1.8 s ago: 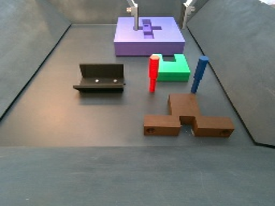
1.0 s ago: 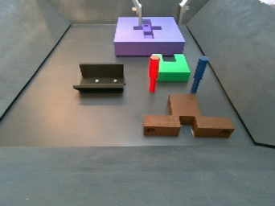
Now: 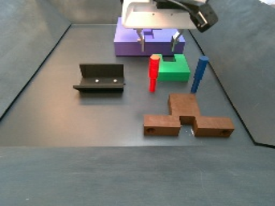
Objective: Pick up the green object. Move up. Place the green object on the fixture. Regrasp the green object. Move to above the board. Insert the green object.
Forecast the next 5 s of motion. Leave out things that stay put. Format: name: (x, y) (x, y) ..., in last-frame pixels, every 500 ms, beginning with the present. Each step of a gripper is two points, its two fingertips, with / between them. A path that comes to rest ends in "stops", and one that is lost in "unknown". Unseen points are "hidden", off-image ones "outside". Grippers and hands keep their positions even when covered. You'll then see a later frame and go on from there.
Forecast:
green U-shaped block: (171, 68) (171, 68) (171, 68) (171, 68) (170, 67) (167, 66) (169, 68) (169, 67) (171, 55) (153, 39) (137, 30)
gripper: (142, 49)/(169, 50) (142, 55)/(168, 55) (140, 58)/(166, 58) (139, 61)/(164, 61) (146, 61)/(157, 61) (145, 59)/(157, 59) (147, 60)/(158, 60) (148, 61)/(159, 61) (148, 46)/(160, 47) (132, 31)/(145, 32) (119, 18)/(132, 20)

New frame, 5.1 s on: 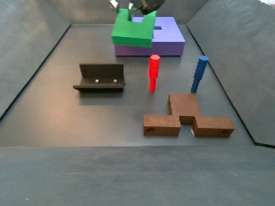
green U-shaped block: (134, 29) (121, 23) (112, 21) (110, 32) (108, 38) (103, 57) (100, 64) (97, 67) stops
gripper: (117, 17)/(130, 18) (103, 4)/(117, 7) (93, 2)/(107, 4) (90, 15)/(105, 16) (86, 21)/(101, 22) (83, 42)/(97, 43) (76, 52)/(90, 53) (66, 49)/(97, 53) (61, 43)/(93, 47) (61, 46)/(94, 49) (59, 43)/(92, 47)

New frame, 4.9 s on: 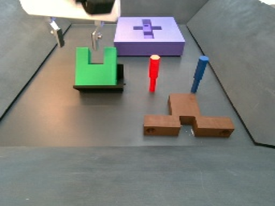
gripper: (60, 44)/(93, 48) (57, 40)/(90, 46) (55, 38)/(88, 44) (59, 41)/(93, 46) (57, 44)/(91, 48) (61, 50)/(94, 54) (64, 58)/(96, 62) (66, 60)/(97, 63) (77, 59)/(91, 60) stops

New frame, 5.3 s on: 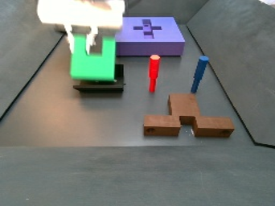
green U-shaped block: (93, 59) hidden hidden hidden hidden hidden hidden (145, 0) (146, 5) (148, 11) (149, 14)
gripper: (71, 50)/(86, 51) outside outside outside outside outside outside outside outside (129, 2)/(140, 3) (132, 7)/(143, 8)

